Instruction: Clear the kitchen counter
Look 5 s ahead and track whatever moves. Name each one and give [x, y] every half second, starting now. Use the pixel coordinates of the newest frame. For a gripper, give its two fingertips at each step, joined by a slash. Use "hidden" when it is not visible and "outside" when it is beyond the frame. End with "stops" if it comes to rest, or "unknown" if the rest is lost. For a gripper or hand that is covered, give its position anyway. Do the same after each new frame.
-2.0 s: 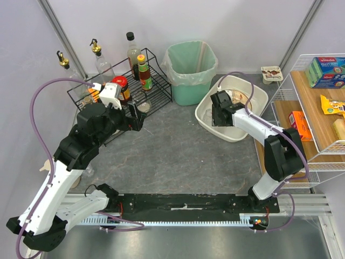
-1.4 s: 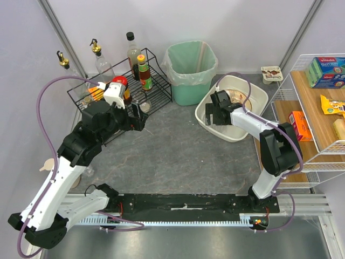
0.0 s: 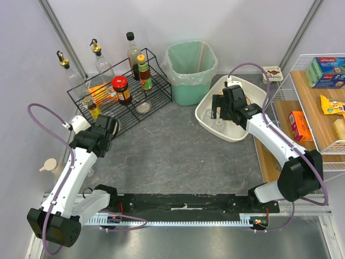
clear drinking glass: [88, 170] [88, 170] [88, 170] [88, 170] [97, 158] [107, 145] [119, 132] [137, 113] [144, 95] [151, 89] [156, 92]
robot's left gripper: [86, 154]/[99, 140] [83, 162]/[92, 148] [85, 166]/[90, 155] [86, 166]/[88, 158] [87, 163]/[87, 163] [100, 150]/[100, 150] [115, 126]/[115, 126] [134, 106]/[134, 106] [138, 92]/[138, 92] [145, 85]/[145, 85] [149, 87]/[149, 87]
robot's right gripper: [214, 114]/[233, 114] [215, 119]/[233, 119] [216, 121]/[234, 120] [216, 121]/[234, 120] [214, 120]/[232, 119] [207, 115]/[225, 115] [193, 116]/[207, 116] [159, 113]/[166, 112] [155, 100]/[156, 99] [162, 95]/[165, 94] [171, 95]/[175, 92]

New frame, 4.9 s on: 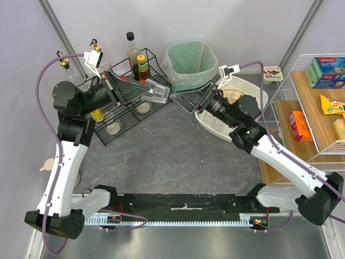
clear drinking glass: [156, 92] [161, 93] [161, 93] [160, 97] [185, 103] [223, 114] [233, 124] [233, 131] stops
robot's left gripper: [149, 87]/[149, 87] [155, 88]/[155, 88] [156, 88]/[156, 88] [157, 90]/[157, 90] [144, 101]/[154, 97] [139, 110]/[152, 106] [140, 113]/[152, 109] [140, 114]/[152, 111] [138, 118]/[151, 114] [129, 121]/[142, 119] [117, 137]/[131, 137]
robot's right gripper: [171, 95]/[175, 92] [165, 92]/[168, 91] [164, 93]/[165, 92] [162, 95]/[164, 95] [176, 102]/[184, 103] [221, 114]/[232, 114] [230, 124]/[240, 122] [228, 130]/[238, 128] [225, 132]/[242, 130] [221, 112]/[239, 109] [224, 116]/[241, 106]

